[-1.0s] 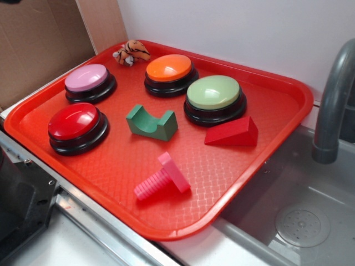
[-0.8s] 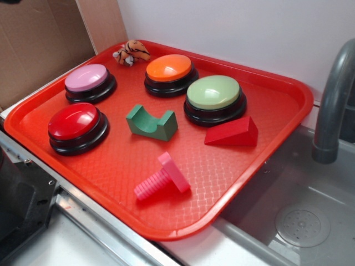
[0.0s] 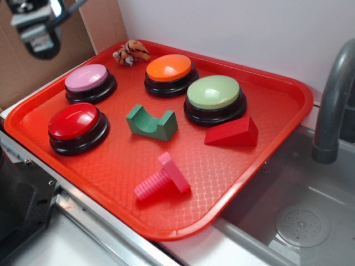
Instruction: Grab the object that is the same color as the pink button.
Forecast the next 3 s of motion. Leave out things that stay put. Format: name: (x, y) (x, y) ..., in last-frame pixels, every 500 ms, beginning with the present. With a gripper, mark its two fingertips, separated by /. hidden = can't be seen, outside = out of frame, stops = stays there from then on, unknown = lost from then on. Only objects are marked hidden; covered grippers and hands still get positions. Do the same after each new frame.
pink toy bolt: (164, 178) (164, 178) (164, 178) (164, 177) (163, 175) (161, 172) (148, 159)
robot's right gripper: (62, 18)/(56, 46) (129, 66)/(93, 106) (168, 119)/(125, 151) (174, 156)/(131, 186) (188, 172)/(150, 205) (181, 177)/(158, 197) (171, 177)/(157, 191)

